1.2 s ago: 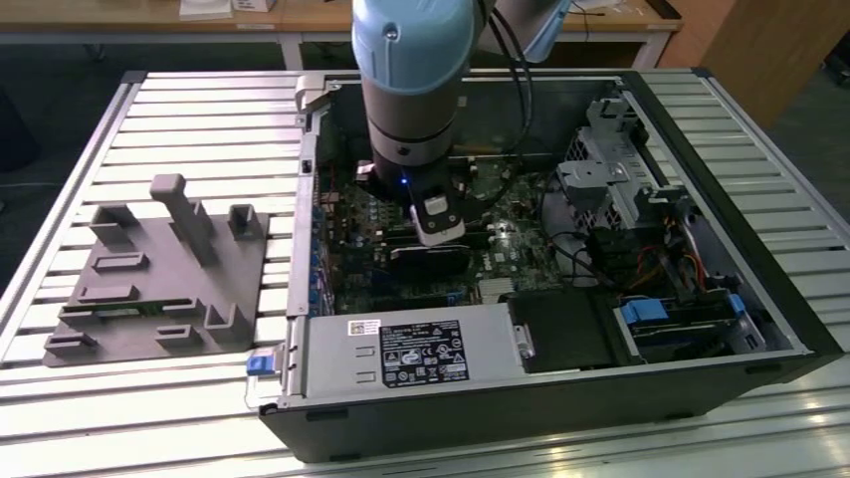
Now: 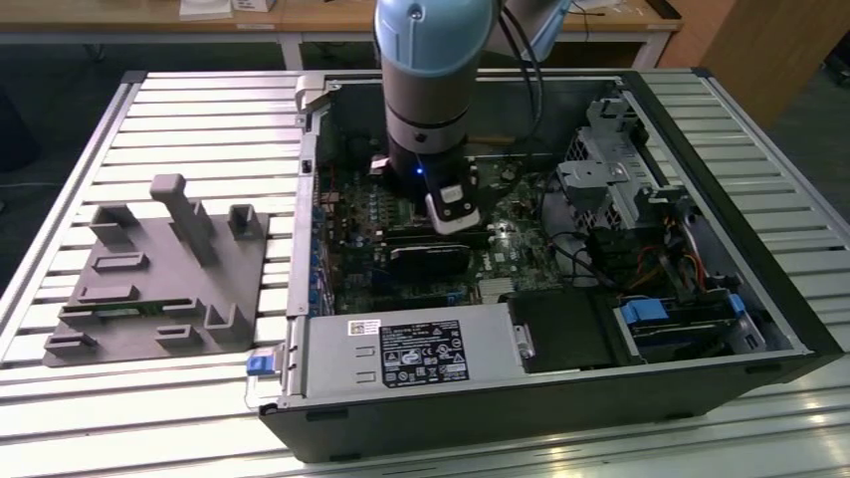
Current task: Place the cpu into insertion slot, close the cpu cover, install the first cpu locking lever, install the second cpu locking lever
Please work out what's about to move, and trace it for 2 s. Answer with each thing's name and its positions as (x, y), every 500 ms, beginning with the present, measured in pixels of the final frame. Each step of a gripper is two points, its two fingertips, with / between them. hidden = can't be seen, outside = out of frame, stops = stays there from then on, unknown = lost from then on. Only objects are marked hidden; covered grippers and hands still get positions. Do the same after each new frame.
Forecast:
gripper: (424, 216)/(423, 215) (428, 213)/(427, 213) (434, 213)/(433, 212) (439, 209)/(438, 209) (442, 207)/(441, 206)

